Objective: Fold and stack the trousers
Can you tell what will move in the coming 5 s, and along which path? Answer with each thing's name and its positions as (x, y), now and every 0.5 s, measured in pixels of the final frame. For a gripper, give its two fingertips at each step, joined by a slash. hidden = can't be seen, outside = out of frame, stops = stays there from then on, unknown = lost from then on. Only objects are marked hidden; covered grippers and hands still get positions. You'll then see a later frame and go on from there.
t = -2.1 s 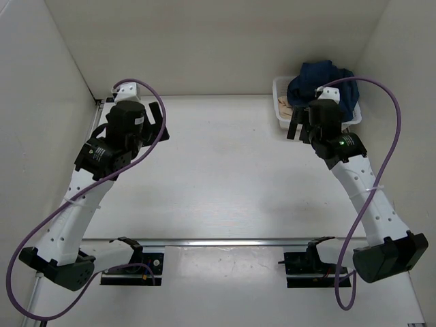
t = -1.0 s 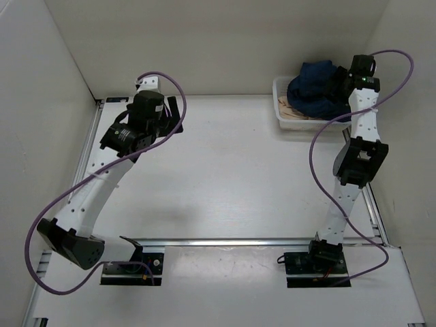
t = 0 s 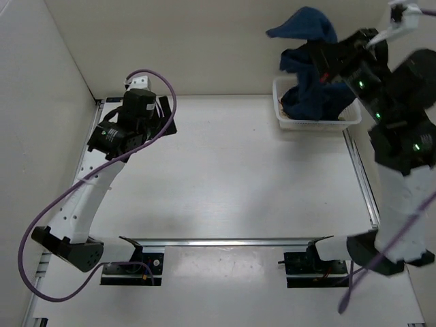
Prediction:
dark blue denim trousers: (315, 76) (278, 157) (271, 160) (271, 160) (247, 105) (231, 154) (224, 149) (219, 138) (218, 136) (218, 136) (223, 138)
robot's left gripper: (145, 129)/(170, 123) (127, 125)/(153, 117) (197, 187)/(218, 186) (213, 206)/(214, 206) (164, 111)/(164, 111) (149, 103)/(149, 103) (136, 100)/(150, 94) (143, 128)/(143, 128) (149, 156)/(165, 147) (145, 154)/(161, 144) (132, 144)/(147, 132)
robot's right gripper: (308, 41)/(308, 41) (253, 169)/(277, 168) (286, 150)/(308, 158) (286, 130)/(286, 130) (279, 60)/(279, 60) (287, 130)/(287, 130) (250, 50)/(271, 49) (258, 130)/(281, 133) (241, 168)/(258, 174) (229, 169)/(229, 169) (288, 154)/(296, 157)

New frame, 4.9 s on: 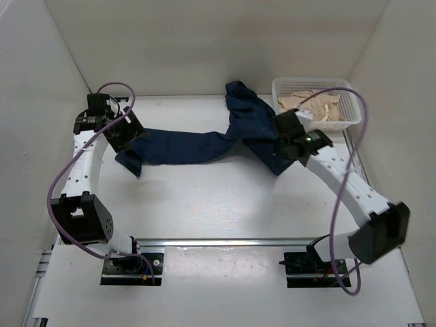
dark blue denim trousers: (221, 136) (230, 148) (231, 148) (232, 149) (232, 147) (239, 138) (218, 127) (232, 157) (235, 163) stops
robot's left gripper: (133, 146)/(148, 134) (139, 145)/(149, 137) (140, 158)/(155, 146) (132, 152)/(148, 140) (127, 157)/(135, 150) (127, 119)/(127, 119) (101, 127)/(118, 111) (123, 119)/(125, 118) (132, 165)/(142, 159) (135, 165)/(141, 162) (136, 158)/(136, 158)
robot's right gripper: (281, 152)/(281, 152) (295, 166)/(302, 170) (288, 172)/(297, 189) (290, 176)/(290, 176) (299, 165)/(299, 165) (306, 136)/(306, 136) (319, 148)/(319, 148) (315, 181)/(315, 181) (312, 177)/(312, 177) (312, 176)/(312, 176) (314, 170)/(314, 170)

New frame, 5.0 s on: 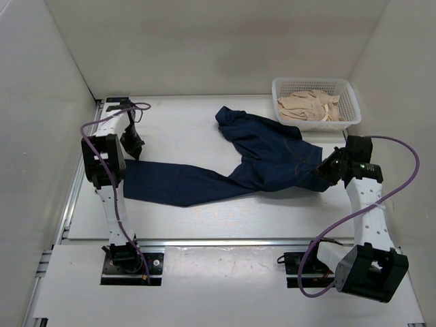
dark blue denim trousers: (235, 162) (233, 160) (232, 161) (232, 161) (232, 150) (231, 135) (240, 178) (240, 178) (239, 178) (236, 177) (236, 177)
robot's left gripper: (136, 159)/(136, 159) (125, 128)/(128, 126) (129, 167)/(142, 160) (140, 164)/(140, 164) (135, 142)/(135, 142) (105, 109)/(105, 109) (89, 154)/(94, 146) (117, 167)/(121, 162) (111, 185)/(112, 185) (97, 158)/(99, 156) (136, 157)/(139, 155)
robot's right gripper: (314, 171)/(314, 171) (318, 153)/(318, 153) (316, 158)/(316, 158) (315, 159)/(315, 159) (316, 155)/(316, 155) (329, 129)/(329, 129) (319, 180)/(330, 192) (282, 175)/(282, 176) (267, 188)/(269, 189) (288, 178)/(292, 180) (277, 173)/(279, 174)

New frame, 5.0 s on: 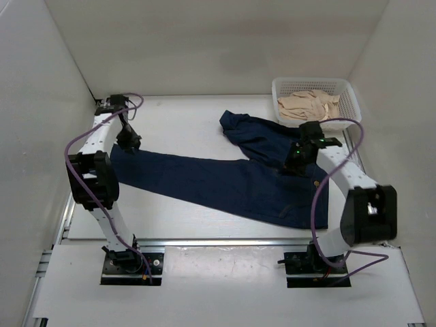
dark blue denim trousers: (236, 177) (236, 179) (236, 179) (236, 180) (234, 192) (233, 198) (233, 198) (233, 198) (233, 198) (233, 198) (229, 193)
robot's left gripper: (133, 154)/(136, 152) (147, 184)/(149, 182) (147, 170)/(150, 168) (157, 153)/(162, 151) (171, 148)/(177, 147) (181, 161)/(200, 158) (192, 165)/(204, 163) (203, 157)/(203, 157) (192, 156)/(210, 154) (201, 165)/(201, 165) (194, 141)/(194, 141)
robot's right gripper: (279, 173)/(281, 173) (261, 200)/(262, 200) (264, 174)/(283, 180) (249, 133)/(263, 136) (252, 170)/(252, 170) (250, 174)/(273, 177) (296, 162)/(310, 172) (297, 160)/(298, 160) (298, 151)/(310, 161) (293, 160)/(302, 167) (306, 157)/(306, 157)

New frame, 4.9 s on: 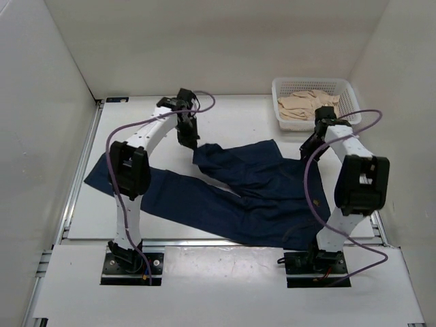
dark blue denim trousers: (232, 193) (217, 193) (212, 193) (212, 193) (210, 186) (213, 189) (217, 193) (217, 193) (217, 193) (216, 193) (213, 186)
robot's left gripper: (196, 149)/(196, 149) (210, 100)/(229, 96) (163, 143)/(176, 138) (174, 156)/(179, 154) (147, 116)/(147, 116) (154, 139)/(161, 136) (110, 151)/(119, 143) (133, 169)/(142, 160) (137, 171)/(145, 163) (141, 169)/(141, 169) (123, 124)/(123, 123)
robot's right gripper: (303, 160)/(303, 160) (316, 173)/(316, 173) (319, 175)/(319, 175) (318, 177)/(318, 177) (320, 177)/(320, 177) (323, 168)/(323, 168) (322, 168)/(322, 168) (320, 168)/(320, 168) (319, 170)/(319, 170) (319, 170)/(319, 170) (320, 160)/(320, 160)

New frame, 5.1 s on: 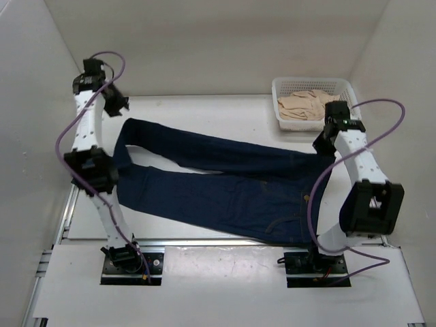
robot's left gripper: (121, 115)/(128, 110) (118, 133)/(118, 133) (142, 155)/(151, 153) (141, 162)/(149, 159) (141, 145)/(141, 145) (117, 121)/(119, 119) (143, 160)/(155, 157) (139, 142)/(139, 142) (98, 115)/(115, 103) (127, 115)/(127, 115) (123, 155)/(139, 149)
robot's right gripper: (320, 153)/(320, 153) (316, 153)/(331, 164) (313, 167)/(329, 179) (311, 168)/(327, 179) (309, 168)/(326, 179) (307, 168)/(324, 180) (304, 171)/(321, 182) (303, 171)/(320, 182) (300, 168)/(319, 180) (296, 180)/(315, 192) (296, 177)/(315, 189)

